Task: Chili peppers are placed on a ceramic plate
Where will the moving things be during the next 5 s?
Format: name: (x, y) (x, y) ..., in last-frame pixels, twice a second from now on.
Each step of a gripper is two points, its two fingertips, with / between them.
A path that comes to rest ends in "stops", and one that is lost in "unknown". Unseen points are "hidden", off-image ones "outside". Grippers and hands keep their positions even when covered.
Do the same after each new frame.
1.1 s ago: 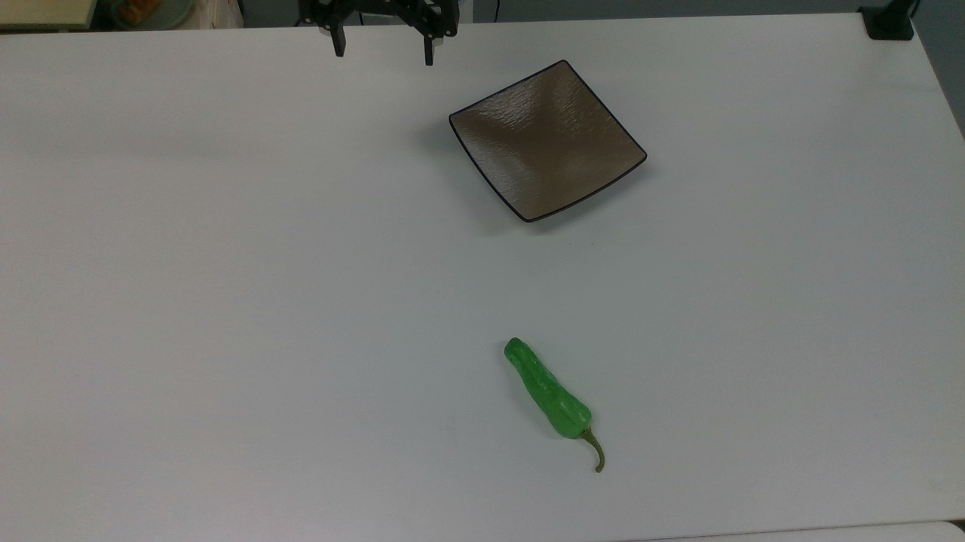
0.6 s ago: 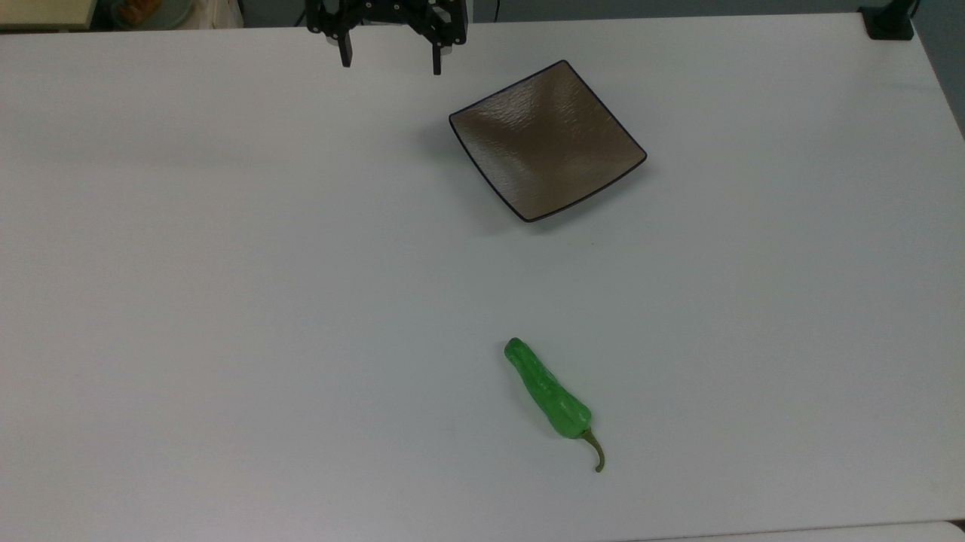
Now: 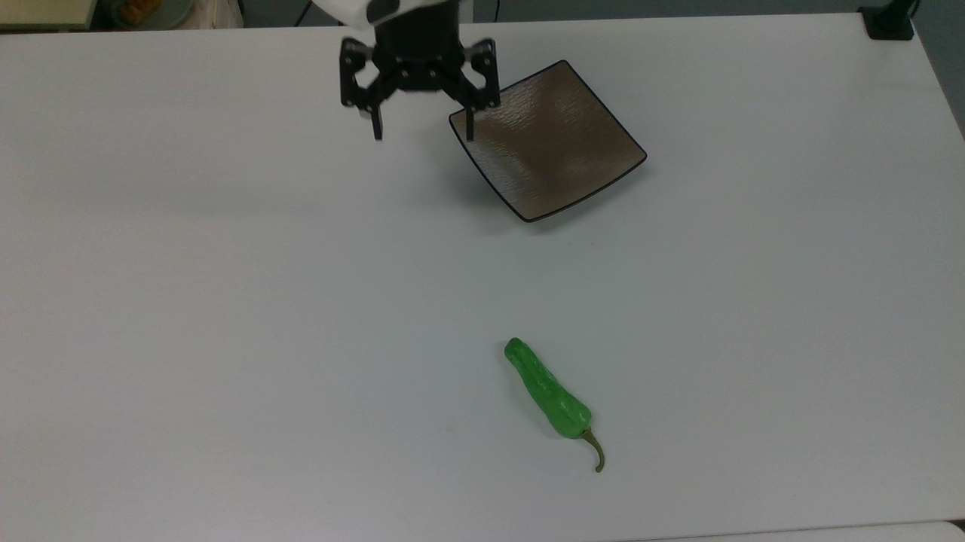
green chili pepper: (555, 397) (555, 397) (555, 397) (555, 397) (555, 397) (556, 397) (562, 404) (559, 388) (554, 318) (540, 261) (540, 208)
gripper: (381, 133)/(464, 134) (468, 229)/(547, 222) (485, 301)/(562, 293) (499, 367)/(572, 356) (504, 389)/(572, 376) (519, 392)/(579, 379) (541, 397)/(565, 392) (536, 389)/(562, 385) (532, 307)/(557, 303) (519, 250)/(544, 247) (519, 198)/(544, 195)

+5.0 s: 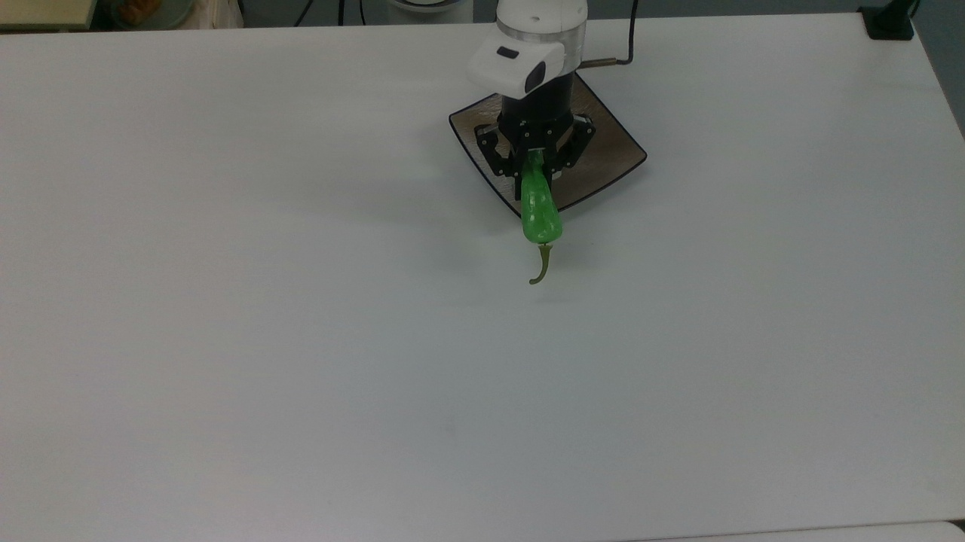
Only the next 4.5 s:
green chili pepper: (540, 206) (528, 186) (532, 154) stops
gripper: (520, 197)/(544, 194) (508, 175)/(535, 173) (497, 161)/(557, 148) (478, 146)/(546, 135) (426, 117)/(502, 118) (385, 97)/(463, 107) (369, 72)/(447, 79) (358, 56)/(436, 61) stops

